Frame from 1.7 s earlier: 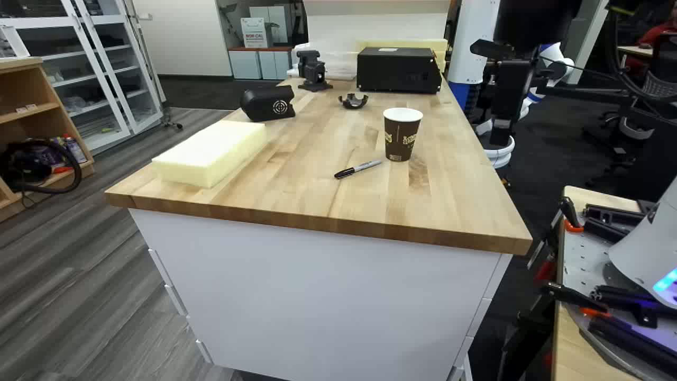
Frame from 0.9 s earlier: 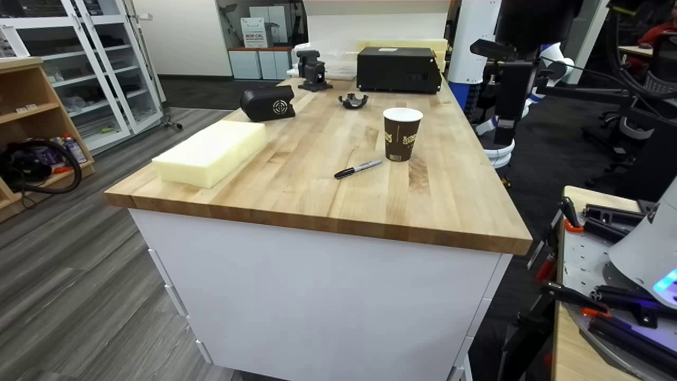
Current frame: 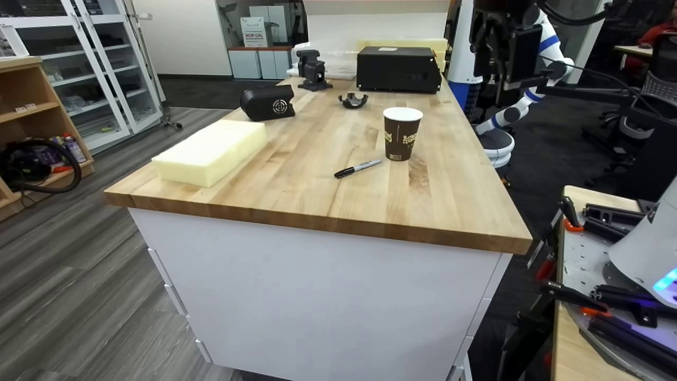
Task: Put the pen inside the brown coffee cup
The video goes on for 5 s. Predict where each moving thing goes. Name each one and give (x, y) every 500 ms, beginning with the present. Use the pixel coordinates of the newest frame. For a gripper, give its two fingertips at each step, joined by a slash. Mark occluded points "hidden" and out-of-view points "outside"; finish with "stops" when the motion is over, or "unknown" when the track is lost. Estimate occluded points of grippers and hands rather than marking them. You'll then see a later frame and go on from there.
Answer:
black two-finger gripper: (480, 76)/(506, 103) (463, 80)/(497, 103) (416, 77)/(455, 100) (364, 90)/(397, 110) (355, 113)/(385, 129) (373, 136)/(404, 146) (379, 144)/(411, 153) (376, 140)/(407, 150) (373, 142)/(405, 152) (363, 142)/(397, 154) (357, 150)/(382, 166)

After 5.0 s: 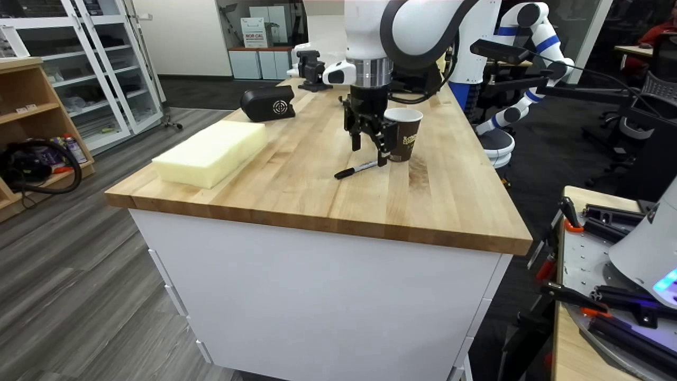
grey marker pen with black cap: (358, 169) (358, 169) (363, 167) (368, 164) (365, 147) (372, 135) (380, 123) (399, 107) (422, 97) (431, 95) (432, 96)
black two-finger gripper: (357, 150)/(382, 166) (357, 160)/(373, 171) (365, 160)/(376, 168) (374, 159)/(379, 164) (370, 142)/(376, 147) (378, 129)/(384, 135) (386, 117)/(392, 122) (404, 101)/(411, 106) (428, 89)/(434, 94) (438, 87)/(443, 91) (439, 89)/(444, 93)

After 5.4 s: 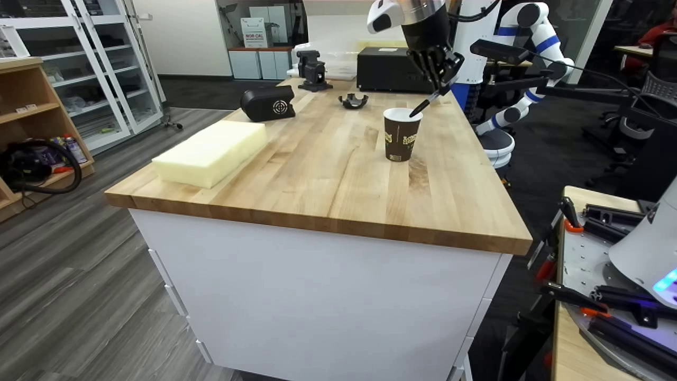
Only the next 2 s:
grey marker pen with black cap: (433, 97) (425, 109) (416, 121) (408, 129) (408, 129)
black two-finger gripper: (439, 90)/(444, 94) (435, 91)/(443, 95) (429, 89)/(443, 97) (414, 75)/(442, 89) (398, 56)/(433, 71)

